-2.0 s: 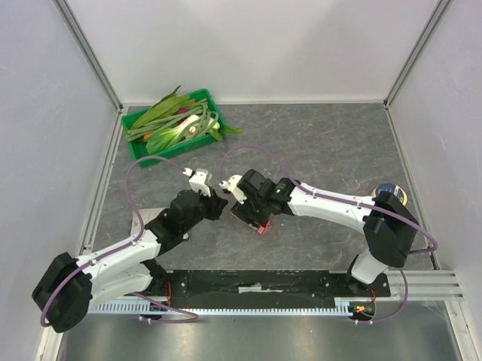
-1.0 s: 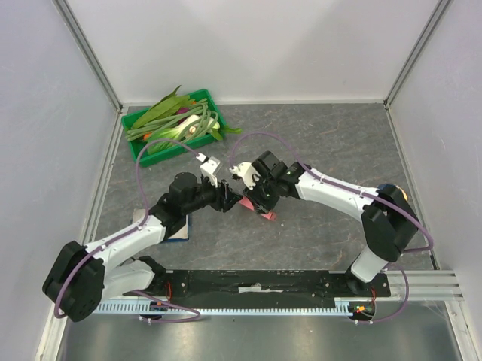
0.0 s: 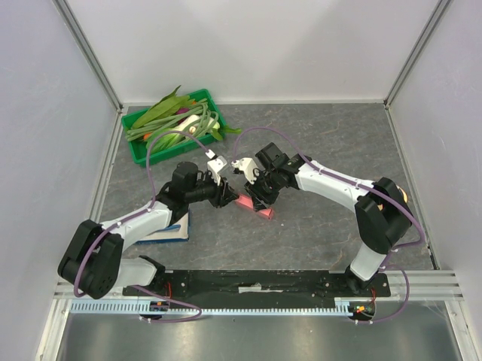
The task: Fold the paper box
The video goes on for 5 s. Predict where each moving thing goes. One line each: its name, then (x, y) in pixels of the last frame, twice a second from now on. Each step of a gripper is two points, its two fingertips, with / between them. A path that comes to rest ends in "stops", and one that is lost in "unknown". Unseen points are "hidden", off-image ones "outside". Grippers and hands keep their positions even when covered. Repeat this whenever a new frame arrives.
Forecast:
robot's right gripper: (256, 209)/(258, 205) (256, 209)/(258, 205) (256, 209)/(259, 204) (256, 209)/(259, 205) (256, 208)/(259, 204) (256, 207)/(259, 203) (257, 206)/(265, 199) (275, 199)/(283, 193) (271, 208)/(276, 204) (275, 204)/(279, 202) (278, 203)/(280, 201)

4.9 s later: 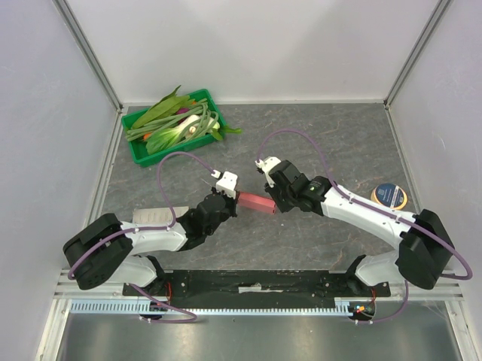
robot's right gripper: (278, 203)/(280, 201) (277, 203)/(277, 203) (276, 204)/(276, 204) (276, 202)/(276, 202) (275, 201)/(275, 201) (275, 200)/(275, 200) (278, 198)/(278, 198) (277, 198)/(277, 198) (276, 200)/(276, 200) (267, 204)/(281, 201) (274, 199)/(291, 211)

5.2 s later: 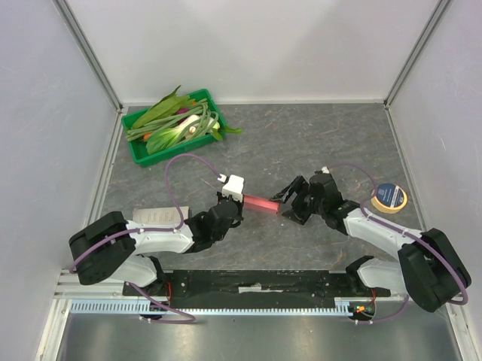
robot's left gripper: (242, 196)/(242, 196) (243, 196)/(243, 196) (240, 201)/(243, 202) (241, 211)/(241, 211) (227, 209)/(241, 215) (208, 197)/(226, 194) (237, 203)/(245, 189) (255, 203)/(256, 196) (250, 204)/(250, 200) (246, 208)/(247, 203) (244, 212)/(245, 208)
robot's right gripper: (271, 200)/(282, 213) (272, 203)/(277, 213) (272, 205)/(276, 213) (273, 208)/(276, 214) (275, 206)/(278, 212) (278, 204)/(279, 209) (278, 203)/(279, 208) (277, 204)/(278, 209) (270, 205)/(287, 208) (245, 234)/(259, 211) (257, 218)/(264, 204)

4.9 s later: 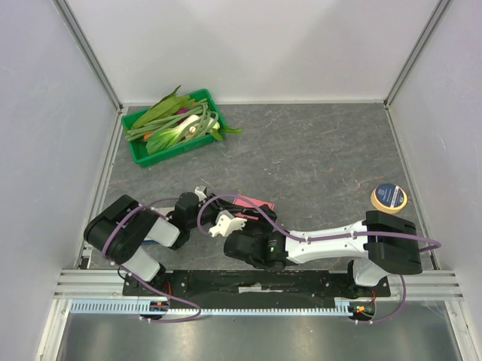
robot's left gripper: (244, 213)/(245, 208) (244, 210)/(245, 205) (243, 210)/(244, 205) (232, 210)/(236, 200) (222, 202)/(231, 203) (225, 185)/(236, 190) (235, 190)/(240, 195) (229, 185)/(235, 191) (234, 186)/(237, 190) (236, 187)/(238, 189) (239, 188)/(239, 188)
robot's right gripper: (257, 219)/(264, 204) (254, 221)/(263, 203) (258, 211)/(261, 205) stops

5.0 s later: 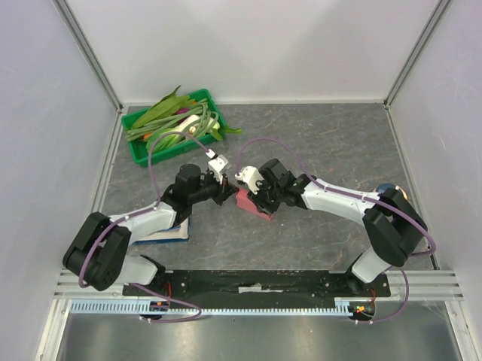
robot's right gripper: (259, 210)/(262, 205) (259, 210)/(261, 205) (259, 210)/(261, 205) (259, 210)/(262, 205) (258, 212)/(268, 200) (270, 202)/(283, 193) (279, 207)/(285, 203) (276, 214)/(281, 211) (280, 209)/(280, 209) stops

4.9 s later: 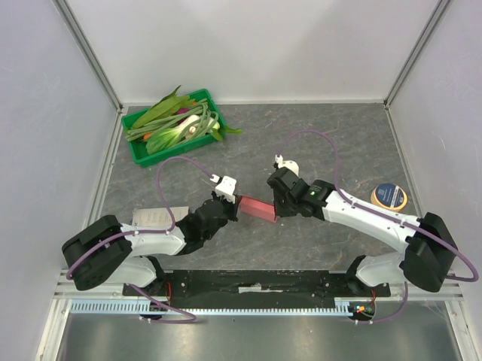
robot's right gripper: (277, 210)/(277, 210) (278, 209)/(278, 209) (277, 207)/(277, 207) (283, 209)/(283, 209) (281, 207)/(281, 207) (281, 205)/(281, 205) (273, 204)/(290, 202) (269, 200)/(284, 213) (271, 198)/(279, 215) (272, 197)/(276, 214) (274, 201)/(275, 210)

